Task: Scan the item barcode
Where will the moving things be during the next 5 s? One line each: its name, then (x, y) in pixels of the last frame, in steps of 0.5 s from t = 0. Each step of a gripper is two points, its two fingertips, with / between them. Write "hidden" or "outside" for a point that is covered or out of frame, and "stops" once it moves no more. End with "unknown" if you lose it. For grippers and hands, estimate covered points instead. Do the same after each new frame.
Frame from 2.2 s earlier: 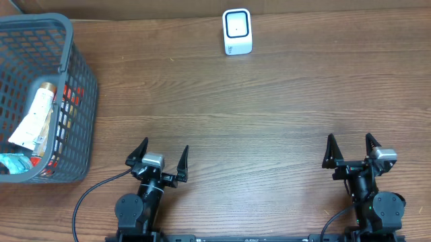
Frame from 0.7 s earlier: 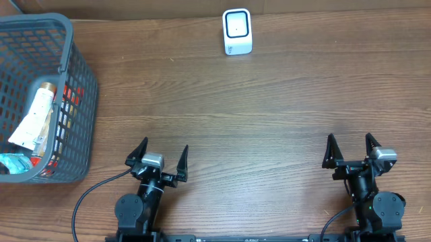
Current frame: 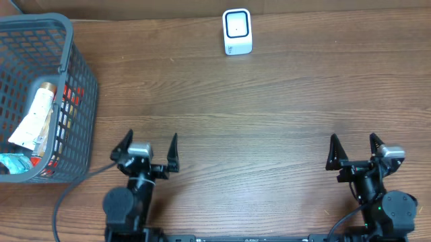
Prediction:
spaghetti pack with orange ends: (55, 129) (55, 129) (55, 129) (55, 129) (55, 129) (53, 128) (47, 126) (8, 73) (128, 91) (203, 110) (212, 129)
teal packet: (15, 163) (15, 163) (15, 163) hidden hidden hidden hidden hidden hidden (34, 163) (34, 163)
robot's left gripper: (135, 128)/(173, 133) (119, 73)/(161, 80) (34, 34)/(80, 25) outside/(25, 73) (40, 117)/(65, 109) (48, 128)/(77, 122) (57, 119)/(58, 119) outside/(0, 58) (156, 46)/(157, 46) (207, 107)/(212, 106) (135, 43)/(169, 34)
robot's right gripper: (334, 136)/(371, 134) (341, 123)/(381, 125) (322, 109)/(358, 112) (320, 111)/(355, 115) (320, 115)/(355, 118) stops

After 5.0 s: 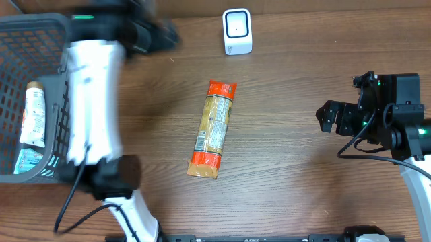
white tube with gold cap: (34, 115) (34, 115) (34, 115) (34, 114) (37, 109) (41, 78) (93, 53) (171, 89) (177, 112) stops
robot's left gripper: (135, 43)/(169, 34) outside/(1, 43) (8, 100)/(34, 88) (29, 112)/(44, 105) (48, 112)/(48, 111) (35, 79)/(35, 79) (122, 38)/(122, 38) (184, 109)/(184, 109) (157, 75)/(189, 76) outside/(14, 41) outside/(29, 72)

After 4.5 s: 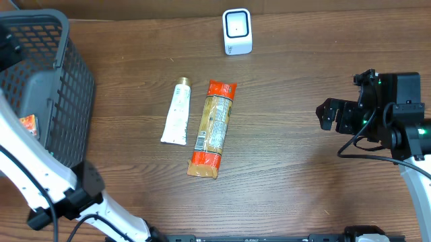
small orange packet: (28, 128) (28, 128) hidden hidden hidden (43, 19) (159, 76) (244, 118) stops
robot's left gripper: outside/(9, 45) outside/(33, 74) (16, 121)/(49, 111) (22, 133)/(44, 125) (40, 124)/(40, 124) (68, 29)/(68, 29) (230, 100)/(231, 100) (227, 107)/(256, 115) (97, 43)/(136, 35) (5, 115)/(31, 85) (27, 160)/(47, 133)

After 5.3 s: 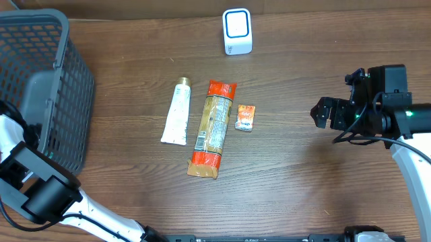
teal packet: (32, 153) hidden (71, 102) (196, 80) (260, 100) (275, 114) stops
robot's left gripper: (35, 167)/(53, 142) (50, 155)/(50, 154) (33, 62)/(35, 61) (199, 74)/(200, 74) (259, 120)/(260, 120) (264, 120)/(291, 129) (217, 71)/(247, 71) (156, 57)/(186, 48) stops
robot's right gripper: (312, 113)/(345, 118) (312, 112)/(345, 117) (312, 112)/(345, 117) (312, 111)/(345, 115) (311, 111)/(344, 115) (311, 111)/(344, 116) (300, 104)/(326, 109) (250, 113)/(272, 116) (251, 126)/(274, 131) (270, 117)/(293, 123) (268, 120)/(281, 124)

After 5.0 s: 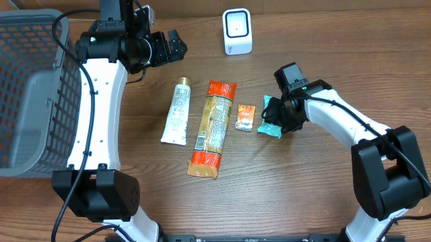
teal packet: (273, 117) (277, 117) (296, 112) (303, 108) (300, 101) (301, 99) (301, 92) (305, 97) (315, 97) (300, 108) (292, 112)
robot's right gripper: (268, 120)/(281, 124) (279, 123)/(288, 123) (299, 117)/(311, 114) (295, 106)/(314, 116) (305, 98)/(325, 105) (306, 100)/(322, 107) (308, 99)/(310, 101) (316, 106)/(317, 107) (327, 111)/(327, 111) (312, 117)/(313, 117) (268, 152)/(285, 137)

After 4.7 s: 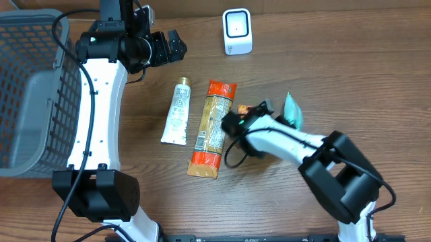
teal packet: (292, 113) (292, 112) (291, 111) (291, 110) (297, 111) (298, 112) (289, 112) (277, 102) (267, 73) (253, 30) (245, 13)
robot's right gripper: (290, 132)/(295, 128) (261, 149)/(280, 137) (255, 116)/(274, 121) (281, 134)/(302, 139) (293, 117)/(313, 122) (303, 110)/(320, 116) (300, 112)/(301, 112) (293, 94)/(293, 94) (288, 87)/(289, 87) (269, 30)/(269, 30) (250, 3)/(250, 3)

